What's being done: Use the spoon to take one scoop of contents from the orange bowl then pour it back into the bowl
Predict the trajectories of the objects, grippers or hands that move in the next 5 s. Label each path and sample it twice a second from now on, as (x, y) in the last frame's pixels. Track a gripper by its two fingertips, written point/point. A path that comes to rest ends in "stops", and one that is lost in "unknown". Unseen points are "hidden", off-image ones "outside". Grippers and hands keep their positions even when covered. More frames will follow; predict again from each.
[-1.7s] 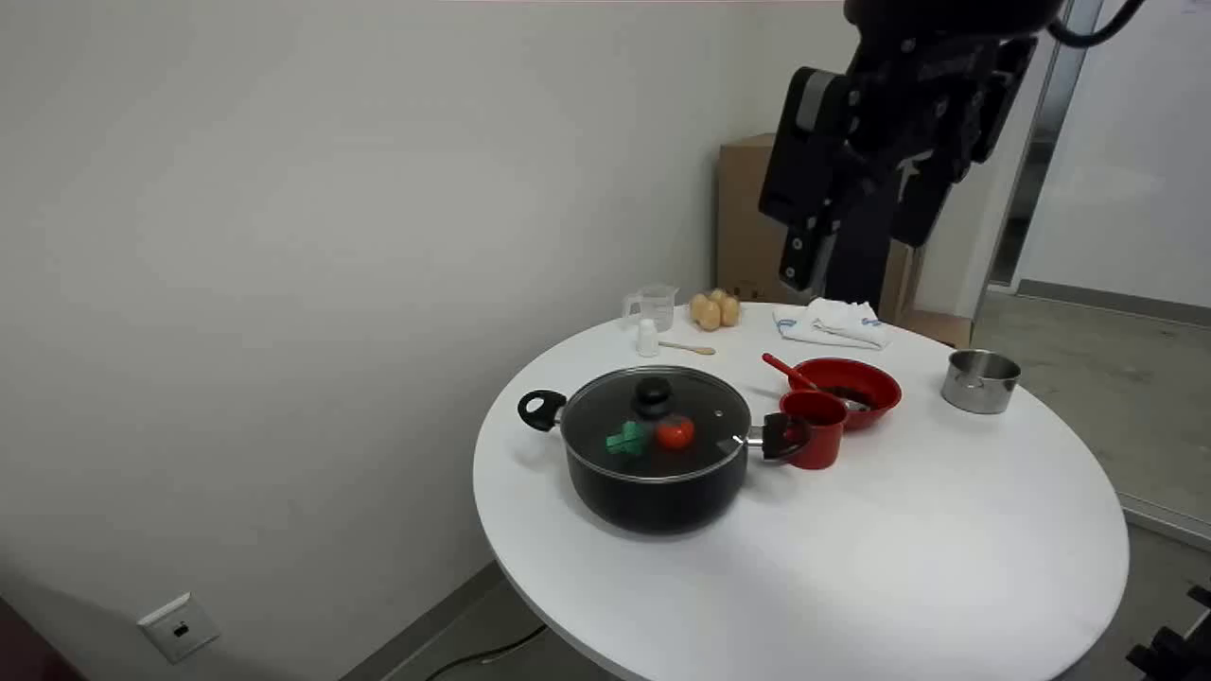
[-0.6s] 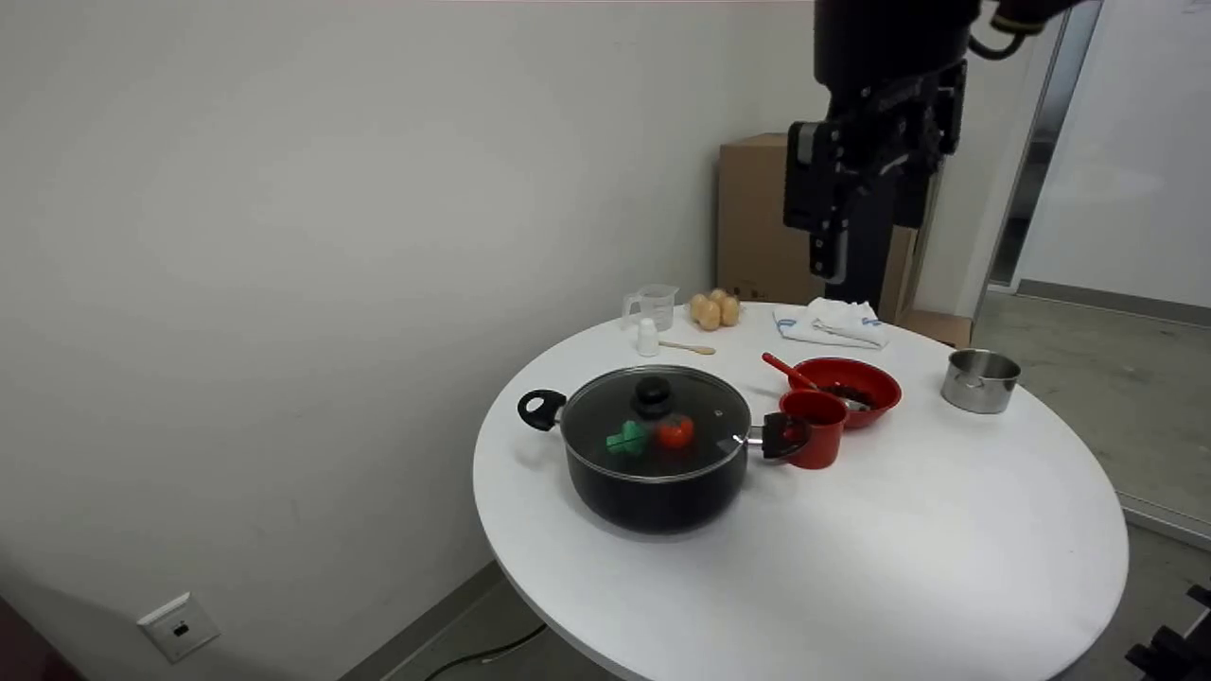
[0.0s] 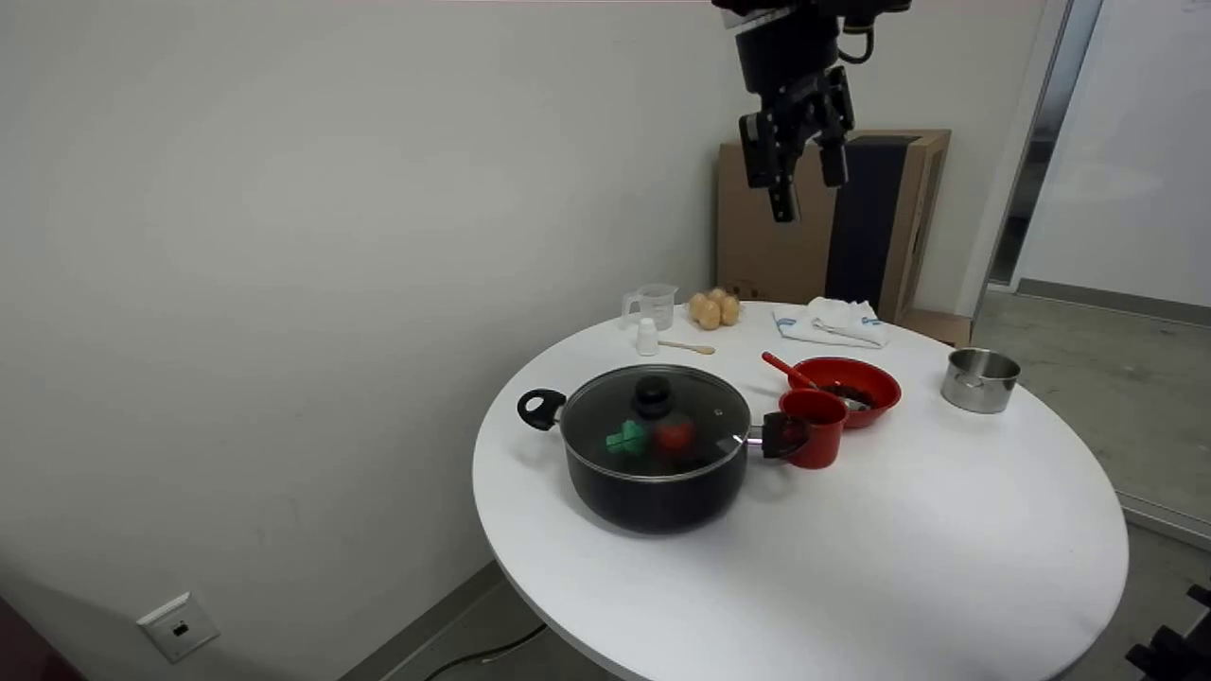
gripper: (835, 186)/(791, 224) (776, 218)/(758, 248) (720, 258)/(711, 292) (698, 231)/(682, 265) (681, 233)/(665, 270) (707, 292)/(690, 331) (780, 330)/(768, 367) (798, 334)/(789, 369) (790, 339)/(783, 372) (782, 348)/(782, 379) (775, 365)/(779, 388)

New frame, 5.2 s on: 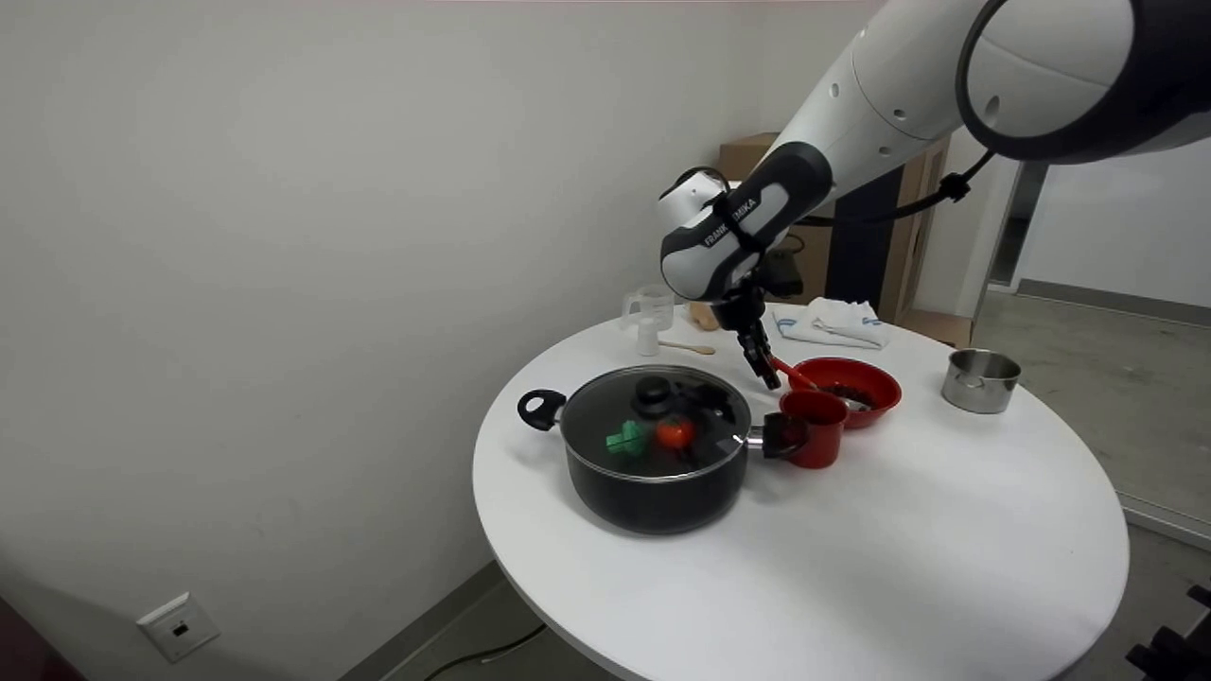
gripper: (773, 370)/(776, 387) (764, 351)/(770, 379) (765, 360)/(769, 382) (765, 373)/(766, 379) (763, 368)/(765, 381) (771, 352)/(775, 377) (791, 347)/(794, 373) (787, 341)/(790, 367) (780, 354)/(782, 376) (782, 367)/(783, 378) (782, 356)/(782, 380)

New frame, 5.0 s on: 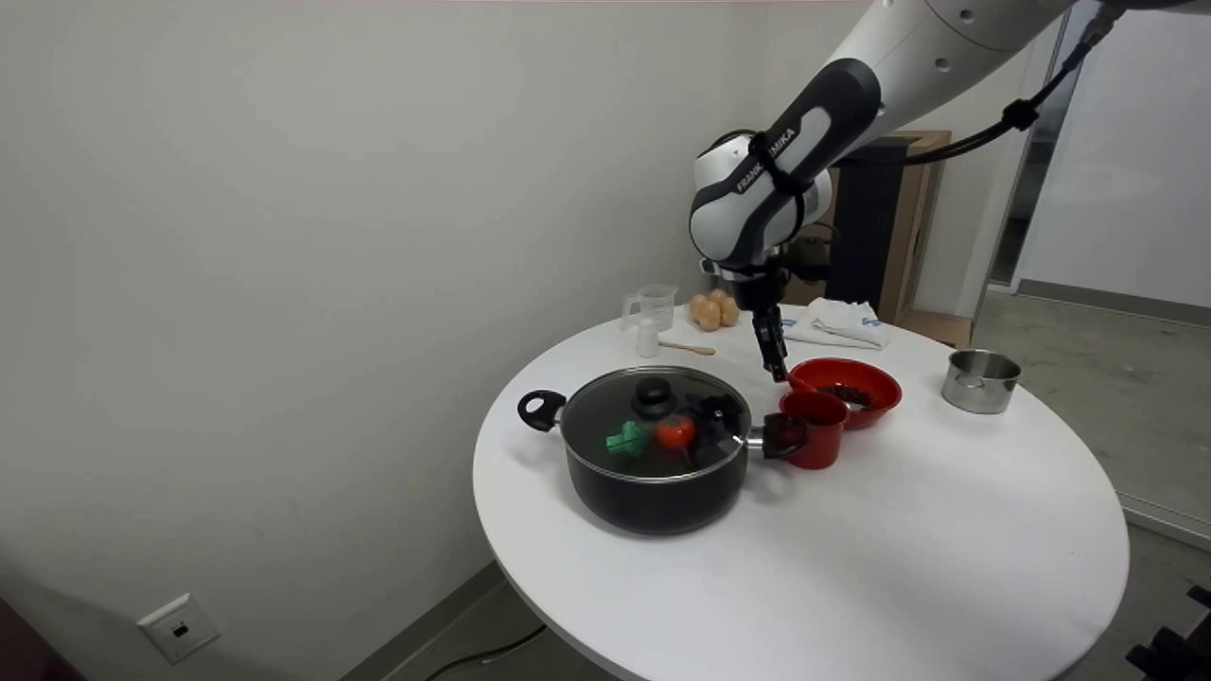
red-handled metal spoon: (812, 390) (812, 390) (806, 389) (791, 388) (774, 385) (773, 375) (769, 370) (763, 374) (757, 378) (765, 377) (763, 387)
red-orange bowl: (844, 392) (844, 392) (839, 391) (825, 389) (807, 388) stops
gripper: (782, 356)/(782, 380) (782, 367)/(782, 377) (781, 370)/(781, 376) (764, 367)/(764, 373) (744, 368)/(744, 373) (750, 355)/(750, 360) (740, 338)/(740, 343) (726, 342)/(726, 346) (735, 349)/(735, 353) (748, 350)/(747, 354) (740, 362)/(740, 367)

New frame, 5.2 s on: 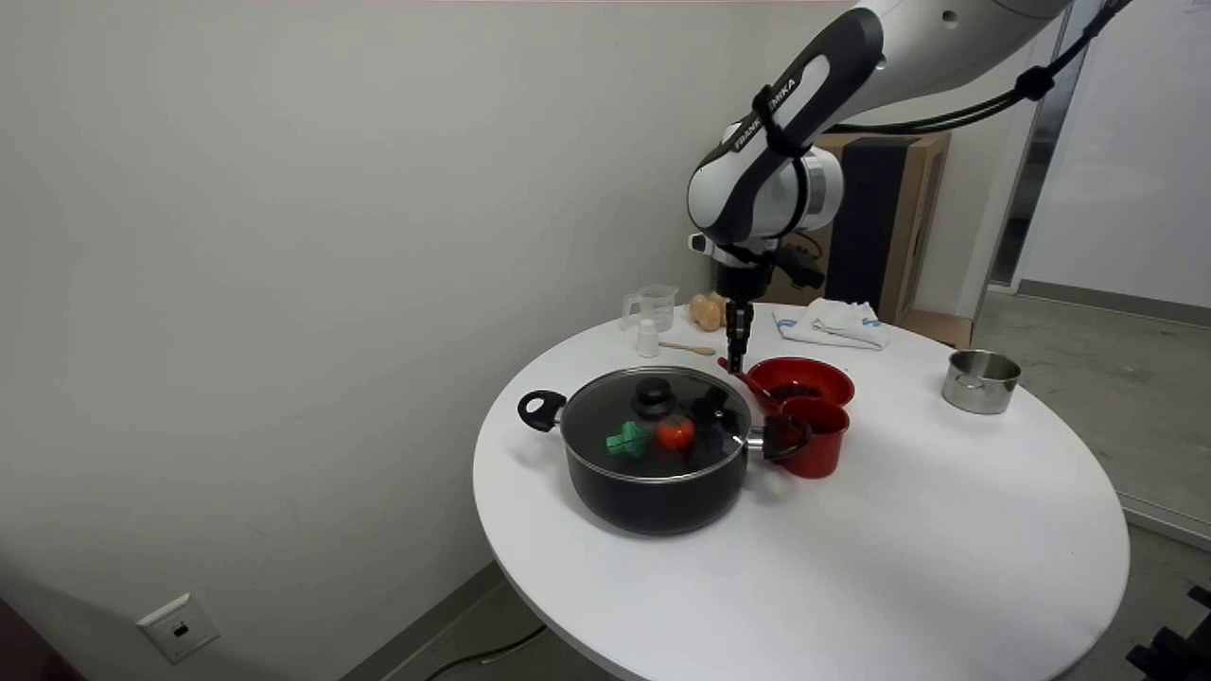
red-handled metal spoon: (761, 392) (765, 393) (779, 391) (786, 387) (792, 370) (788, 350) (776, 318) (765, 287) (760, 300) (758, 337) (755, 362)
gripper: (735, 368)/(735, 373) (737, 374)/(738, 380) (750, 372)/(750, 378) (756, 368)/(756, 374) (758, 350)/(758, 356) (751, 329)/(751, 335) (733, 301)/(733, 306) (722, 266)/(722, 272) (722, 271)/(723, 277) (728, 323)/(729, 329) (729, 343)/(729, 347)

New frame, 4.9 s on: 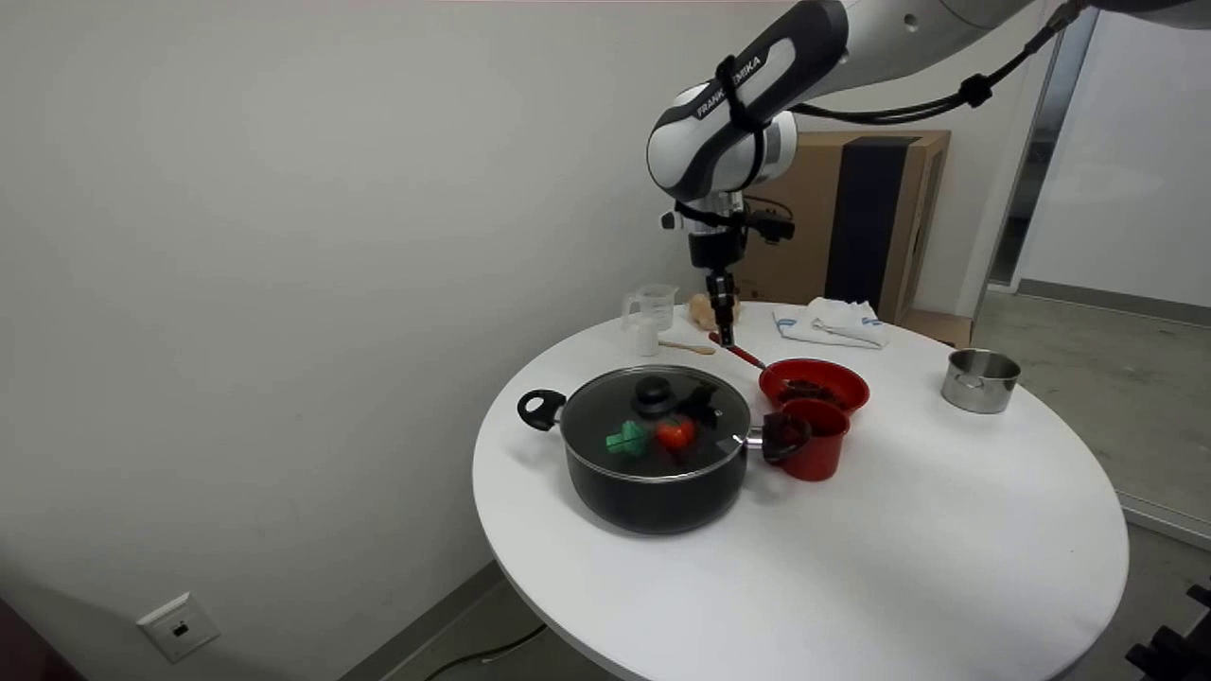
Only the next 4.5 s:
red-handled metal spoon: (757, 363) (748, 360) (738, 344) (737, 346) (741, 366) (748, 375) (757, 381) (766, 387) stops
gripper: (728, 343)/(729, 347) (723, 335)/(724, 338) (713, 307)/(714, 309) (725, 307)/(725, 308) (710, 335)/(708, 339) (723, 344)/(721, 349) (746, 340)/(743, 345) (738, 358)/(734, 364) (751, 364)/(746, 372) (748, 353)/(729, 376)

